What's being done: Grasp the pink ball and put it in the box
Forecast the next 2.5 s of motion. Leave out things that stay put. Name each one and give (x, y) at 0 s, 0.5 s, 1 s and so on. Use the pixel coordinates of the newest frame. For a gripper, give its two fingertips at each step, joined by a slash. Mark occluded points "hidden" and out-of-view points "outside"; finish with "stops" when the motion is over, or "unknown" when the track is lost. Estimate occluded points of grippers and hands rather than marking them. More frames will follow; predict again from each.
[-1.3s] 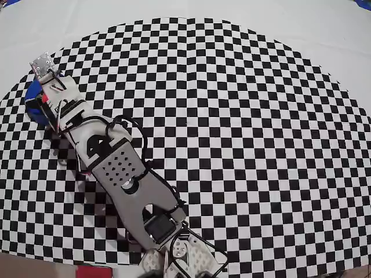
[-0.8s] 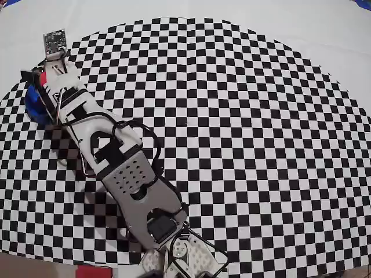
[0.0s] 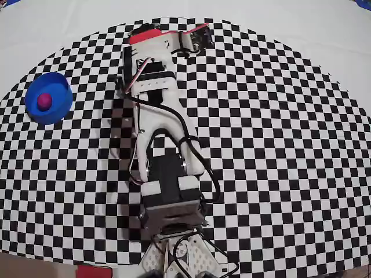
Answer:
gripper: (154, 13)/(154, 13) (179, 55)/(179, 55) (182, 97)/(182, 97) (181, 105)/(181, 105) (183, 123)/(183, 123) (183, 124)/(183, 123)

